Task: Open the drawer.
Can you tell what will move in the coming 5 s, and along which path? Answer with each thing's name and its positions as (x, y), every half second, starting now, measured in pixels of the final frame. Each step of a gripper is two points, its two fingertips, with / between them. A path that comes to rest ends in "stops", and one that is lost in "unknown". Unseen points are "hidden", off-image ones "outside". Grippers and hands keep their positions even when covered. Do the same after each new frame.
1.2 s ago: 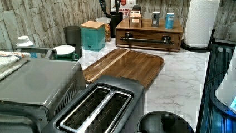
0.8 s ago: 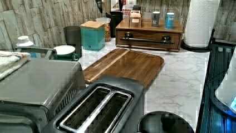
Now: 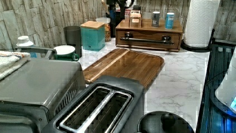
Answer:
robot gripper: (112, 21)/(122, 19) (121, 27)/(126, 23) (133, 32)/(136, 27) (139, 36)/(141, 30) (141, 40)/(142, 34) (142, 43)/(143, 36) (140, 43)/(142, 37) (140, 47)/(142, 41) (141, 52)/(143, 44) (143, 53)/(144, 46) (142, 53)/(143, 47)

